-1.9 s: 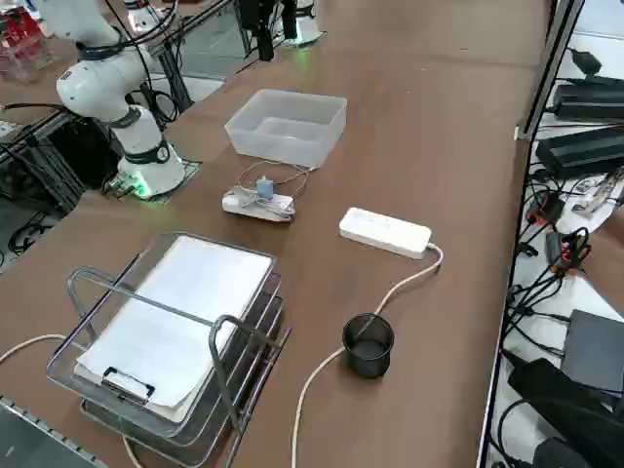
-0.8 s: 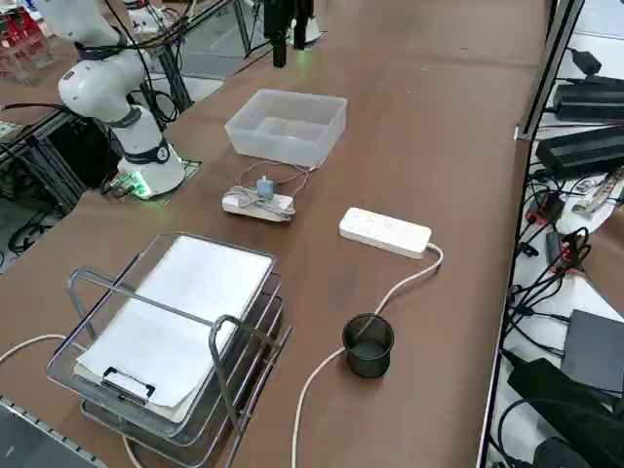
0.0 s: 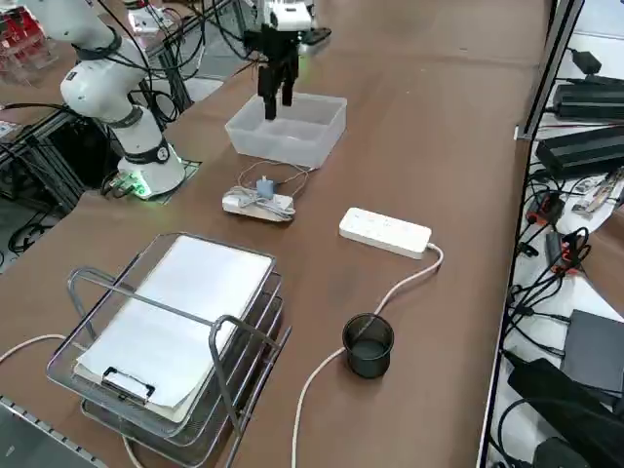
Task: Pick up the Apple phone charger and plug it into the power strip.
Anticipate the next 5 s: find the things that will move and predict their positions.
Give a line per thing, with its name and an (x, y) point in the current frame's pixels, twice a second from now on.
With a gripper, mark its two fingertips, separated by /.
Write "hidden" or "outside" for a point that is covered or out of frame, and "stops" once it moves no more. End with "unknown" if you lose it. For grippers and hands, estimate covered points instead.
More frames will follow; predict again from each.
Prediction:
gripper: (271, 119)/(287, 106) (267, 140)/(285, 127) (267, 160)/(281, 148) (264, 176)/(275, 164) (265, 183)/(275, 171) (263, 189)/(273, 177) (262, 192)/(271, 180) (261, 192)/(270, 182) (261, 194)/(269, 184) stops

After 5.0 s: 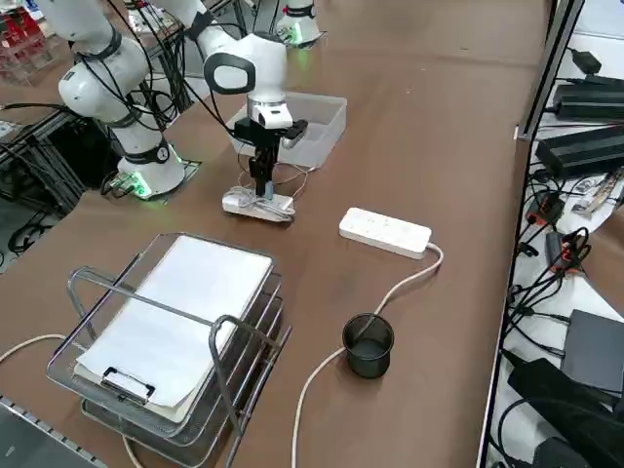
light blue phone charger: (264, 188) (265, 188) (266, 187) (276, 177) (289, 164) (304, 154) (328, 156) (351, 157) (355, 170) (355, 184) (359, 193)
gripper: (262, 193)/(267, 188) (262, 193)/(267, 187) (262, 192)/(267, 187) (265, 188)/(270, 183) (277, 178)/(283, 174) (300, 154)/(308, 148) (331, 148)/(339, 141) (349, 161)/(357, 152) (350, 177)/(358, 168) (350, 188)/(357, 179) (355, 199)/(363, 190)

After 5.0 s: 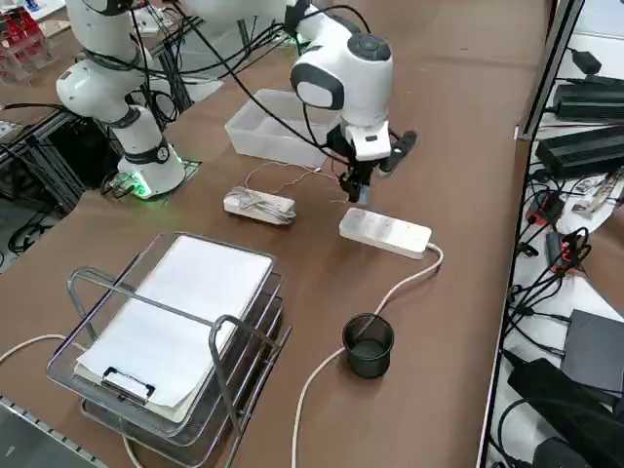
light blue phone charger: (359, 193) (359, 200) (356, 202) (354, 205) stops
gripper: (355, 199)/(363, 190) (354, 206)/(362, 197) (352, 207)/(359, 198) (349, 210)/(356, 201) stops

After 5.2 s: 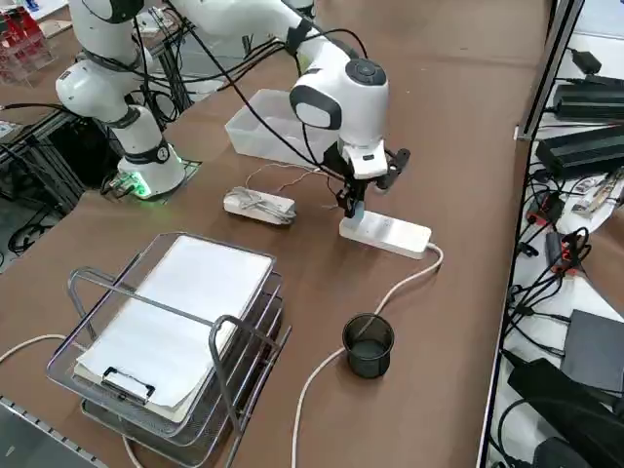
gripper: (350, 214)/(357, 205) (351, 214)/(358, 206) (351, 215)/(358, 206) (352, 215)/(358, 206) (352, 215)/(358, 206) (352, 215)/(358, 206) (352, 215)/(358, 206) (352, 216)/(359, 206) (352, 218)/(360, 206) (349, 219)/(363, 200) (350, 213)/(367, 189)

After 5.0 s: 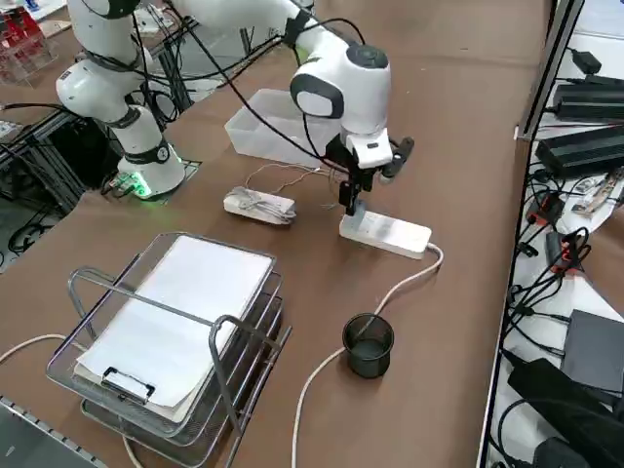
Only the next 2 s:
gripper: (350, 213)/(367, 189) (352, 188)/(369, 164) (349, 155)/(368, 131) (334, 125)/(351, 100) (320, 99)/(336, 75)

